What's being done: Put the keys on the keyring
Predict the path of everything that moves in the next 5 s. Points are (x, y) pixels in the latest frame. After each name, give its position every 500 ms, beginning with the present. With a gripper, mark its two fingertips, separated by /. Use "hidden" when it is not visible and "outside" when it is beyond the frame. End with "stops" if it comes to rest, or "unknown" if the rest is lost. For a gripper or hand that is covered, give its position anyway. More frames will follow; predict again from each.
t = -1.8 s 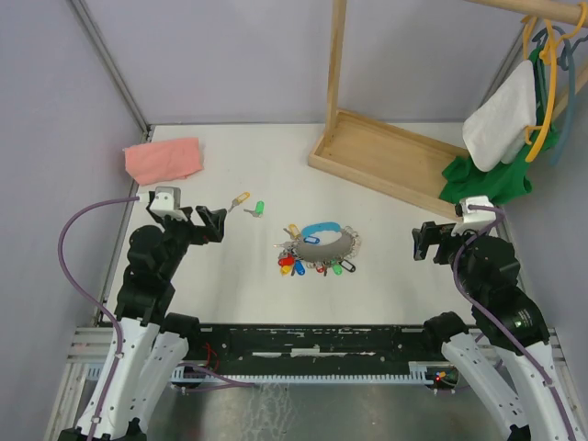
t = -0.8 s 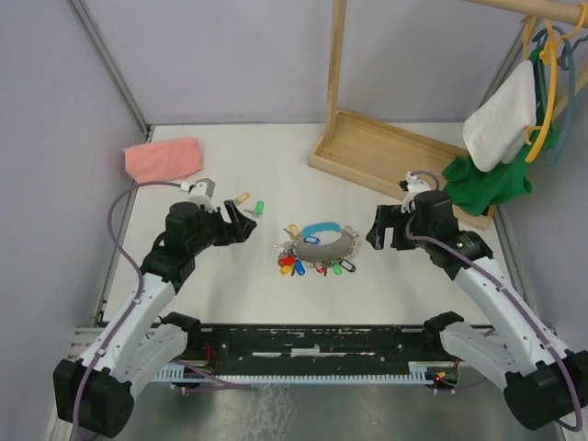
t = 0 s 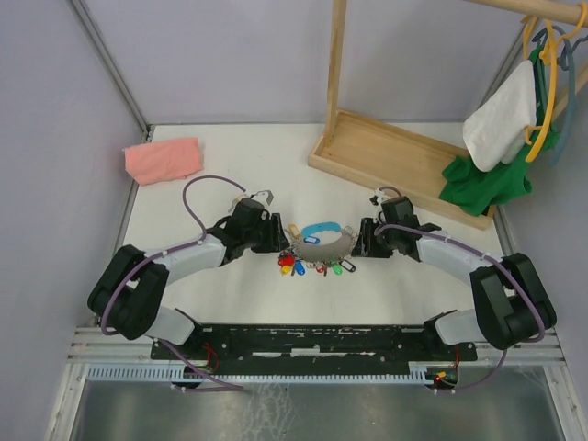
large grey keyring with tagged keys: (319, 247) (319, 247) (318, 248) (317, 252) (314, 256) (311, 257) (307, 259) (303, 259) (299, 254) (292, 245) (288, 238)
robot's left gripper: (275, 244)/(288, 244) (282, 251)/(290, 251) (277, 258)/(287, 258) (280, 234)/(297, 238) (301, 229)/(315, 241) (308, 235)/(321, 248) (314, 240)/(325, 252) (314, 246)/(321, 256) (308, 244)/(316, 256) (300, 232)/(310, 247) (294, 231)/(305, 246)
robot's right gripper: (353, 253)/(363, 254) (343, 253)/(350, 253) (345, 255)/(345, 255) (338, 237)/(338, 237) (331, 238)/(331, 238) (326, 242)/(326, 242) (319, 244)/(319, 244) (320, 248)/(322, 246) (328, 246)/(339, 225) (323, 260)/(328, 240) (311, 251)/(315, 238)

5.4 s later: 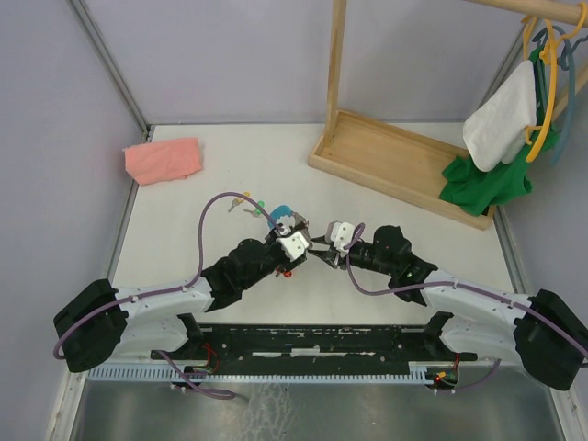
large grey keyring with tagged keys: (288, 237) (286, 239) (285, 245) (288, 250) (288, 252) (288, 256) (287, 261) (286, 265) (285, 268) stops
robot's left gripper: (295, 230)/(306, 245) (292, 231)/(303, 246) (291, 235)/(304, 248) (293, 241)/(305, 254) (293, 243)/(305, 255) (292, 248)/(304, 261) (293, 249)/(307, 259) (294, 250)/(308, 260) (293, 255)/(306, 265) stops
robot's right gripper: (308, 250)/(311, 240) (320, 244)/(325, 234) (310, 255)/(313, 248) (307, 254)/(309, 246) (311, 249)/(311, 249) (316, 250)/(317, 248) (309, 253)/(312, 244) (312, 248)/(313, 246) (319, 244)/(319, 243) (316, 252)/(318, 246) (309, 256)/(311, 250)

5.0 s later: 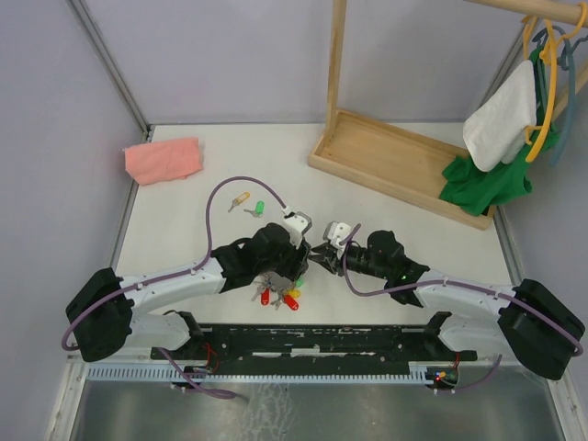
robot's left gripper: (292, 256)/(306, 265) (293, 255)/(306, 265) (293, 257)/(307, 266) (293, 258)/(307, 267) (295, 256)/(308, 263) (294, 256)/(305, 263) (283, 237)/(298, 247) (279, 230)/(293, 247) (294, 237)/(300, 252) (302, 244)/(304, 254) (305, 250)/(305, 255)

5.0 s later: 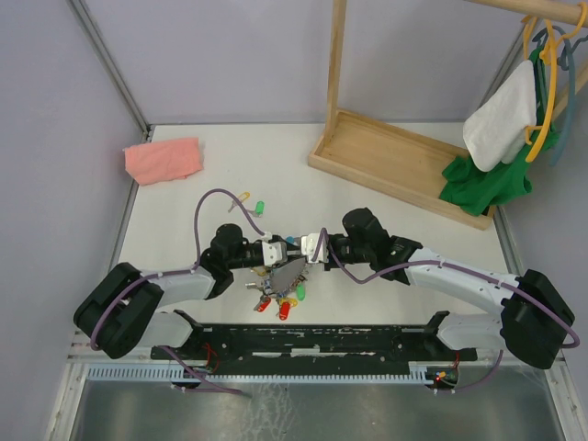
robot's left gripper: (305, 250)/(305, 255) (304, 253)/(304, 254) (304, 254)/(304, 256) (305, 257)/(305, 257) (305, 253)/(305, 253) (303, 248)/(303, 248) (299, 243)/(300, 244) (287, 231)/(295, 241) (296, 238)/(300, 251) (302, 238)/(305, 246) (304, 242)/(306, 247)

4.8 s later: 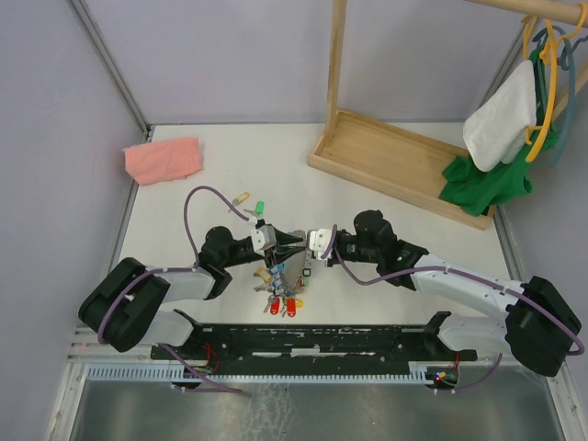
robot's left gripper: (304, 240)/(305, 247) (304, 244)/(305, 248) (305, 245)/(305, 247) (304, 246)/(304, 246) (300, 248)/(300, 248) (300, 244)/(300, 244) (301, 246)/(301, 246) (302, 255)/(302, 255) stops
robot's right gripper: (307, 244)/(307, 244) (307, 244)/(307, 244) (306, 245)/(306, 245) (305, 245)/(306, 240) (313, 235)/(316, 225) (315, 243)/(318, 234) (307, 250)/(307, 248) (309, 250)/(309, 244) (310, 253)/(311, 243) (306, 251)/(306, 243) (305, 249)/(305, 248)

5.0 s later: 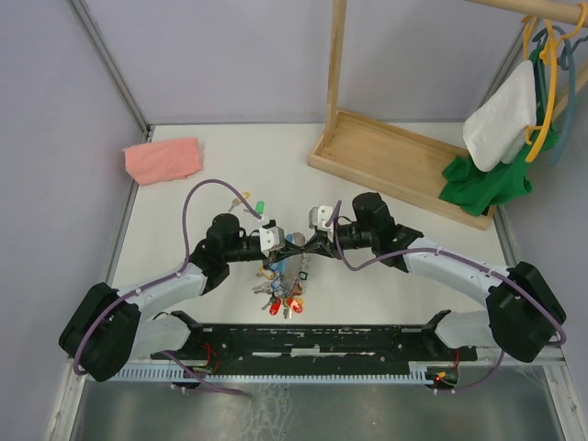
large grey keyring with tagged keys: (289, 270) (289, 271) (306, 265) (312, 264) (313, 265) (313, 265) (314, 264) (320, 263) stops
key with green tag: (256, 210) (256, 210) hidden hidden hidden hidden hidden (262, 240) (265, 250) (265, 255) (276, 250)
robot's left gripper: (303, 251)/(303, 251) (301, 244)/(302, 250) (276, 204)/(292, 220) (253, 195)/(272, 199) (255, 205)/(265, 206) (256, 213)/(263, 214) (260, 219)/(260, 219) (264, 238)/(264, 238) (270, 251)/(278, 248) (258, 252)/(268, 248) (276, 254)/(286, 250)
robot's right gripper: (305, 249)/(305, 247) (308, 250)/(308, 250) (318, 240)/(318, 240) (326, 243)/(326, 243) (327, 243)/(327, 243) (327, 243)/(327, 243) (327, 242)/(327, 242) (330, 246)/(330, 246) (331, 250)/(331, 250) stops

